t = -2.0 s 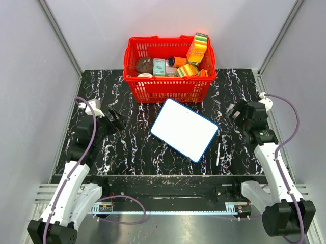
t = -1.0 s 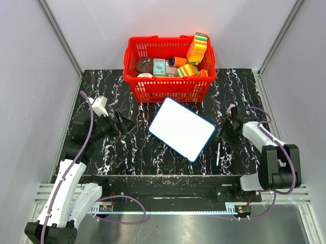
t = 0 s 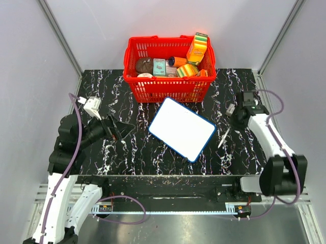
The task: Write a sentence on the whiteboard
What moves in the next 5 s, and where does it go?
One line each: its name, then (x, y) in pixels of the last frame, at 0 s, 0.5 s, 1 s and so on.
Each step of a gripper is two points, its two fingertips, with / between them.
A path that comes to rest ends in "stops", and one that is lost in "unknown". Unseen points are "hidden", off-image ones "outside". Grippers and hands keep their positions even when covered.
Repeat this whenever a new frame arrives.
white marker with black cap: (226, 135) (219, 122) (215, 122) (208, 117) (196, 118) (194, 129) (197, 132) (198, 134) (197, 138) (197, 141) (214, 139)
robot's left gripper: (122, 124)/(135, 125) (149, 132)/(159, 139) (199, 132)/(208, 140) (205, 134)/(206, 135) (187, 137)/(188, 137) (187, 146)/(188, 147) (189, 148)/(190, 149) (191, 149)/(191, 150) (190, 146)/(192, 152) (165, 131)/(178, 141) (170, 150)/(183, 154)
robot's right gripper: (231, 127)/(231, 127) (228, 111)/(228, 111) (214, 120)/(214, 120) (210, 119)/(218, 123) (204, 127)/(207, 126) (205, 133)/(205, 129) (195, 138)/(194, 134) (191, 135)/(191, 133) (192, 136)/(192, 136) (200, 134)/(201, 134) (222, 132)/(223, 132)

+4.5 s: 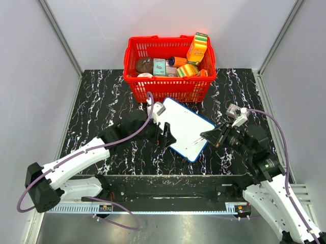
blue-framed whiteboard: (182, 130) (182, 130) (182, 130) (185, 130) (188, 131) (188, 131) (188, 131) (189, 131) (192, 131) stops
white marker with black cap: (199, 140) (215, 139) (231, 137) (238, 138) (242, 140) (237, 141) (226, 140) (219, 137) (216, 135) (212, 134) (208, 134)
robot's left gripper: (164, 132)/(176, 141) (171, 150)/(184, 155) (180, 157)/(193, 160) (191, 160)/(204, 164) (209, 153)/(222, 158) (172, 126)/(184, 132) (152, 127)/(162, 128) (161, 129)/(165, 130) (168, 131)/(168, 131) (167, 132)/(168, 133) (163, 129)/(167, 131)
robot's right gripper: (202, 134)/(202, 134) (223, 132)/(224, 132) (237, 132)/(237, 132) (242, 133)/(243, 134) (250, 135)/(251, 136) (241, 136)/(242, 137) (230, 134)/(231, 134) (223, 131)/(224, 131) (218, 130)/(219, 130) (213, 129)/(214, 129) (210, 128)/(211, 128)

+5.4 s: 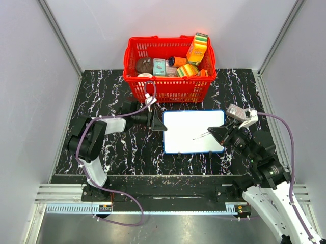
white marker with black cap: (207, 134) (206, 134) (207, 138) (206, 136) (203, 131) (202, 130) (202, 129) (200, 128) (198, 127) (190, 124) (191, 124)
robot's left gripper: (165, 127)/(167, 129) (168, 129)/(170, 130) (172, 134)/(172, 134) (168, 135)/(171, 137) (161, 131)/(168, 135) (153, 125)/(163, 130) (148, 123)/(159, 127) (148, 111)/(160, 116) (153, 114)/(163, 118) (155, 116)/(165, 120) (160, 118)/(168, 122)
robot's right gripper: (209, 128)/(210, 128) (209, 129)/(210, 129) (210, 132)/(210, 132) (208, 131)/(209, 131) (204, 126)/(205, 126) (204, 124)/(205, 124) (204, 125)/(205, 125) (204, 126)/(205, 126) (201, 122)/(202, 122) (190, 118)/(191, 118) (192, 119)/(193, 119)

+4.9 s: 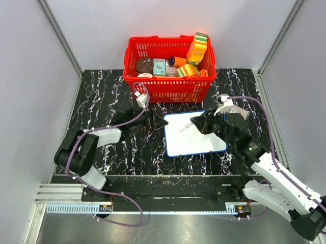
white marker with black cap: (192, 124) (191, 125) (191, 123) (190, 119) (189, 115) (188, 113) (187, 114) (189, 118) (189, 117) (188, 113) (188, 112)
robot's left gripper: (160, 118)/(168, 122) (166, 119)/(173, 124) (172, 124)/(172, 124) stops
robot's right gripper: (192, 118)/(193, 118) (192, 120)/(193, 120) (190, 118)/(191, 118) (188, 110)/(189, 110) (186, 108)/(187, 107) (186, 108)/(187, 108) (185, 110)/(186, 110) (187, 114)/(188, 114) (188, 116)/(189, 115) (186, 109)/(187, 109) (186, 108)/(187, 108)

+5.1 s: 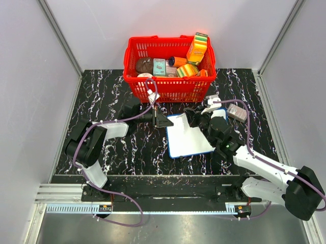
white marker with black cap: (188, 112) (191, 112) (191, 114) (190, 117) (191, 118) (191, 119) (190, 120) (195, 118) stops
robot's right gripper: (186, 108)/(187, 108) (188, 107)/(189, 107) (189, 110)/(190, 109) (188, 112)/(189, 112) (189, 114)/(191, 113) (190, 115)/(191, 114) (188, 116)/(189, 116) (196, 114)/(197, 114) (192, 112)/(193, 112) stops

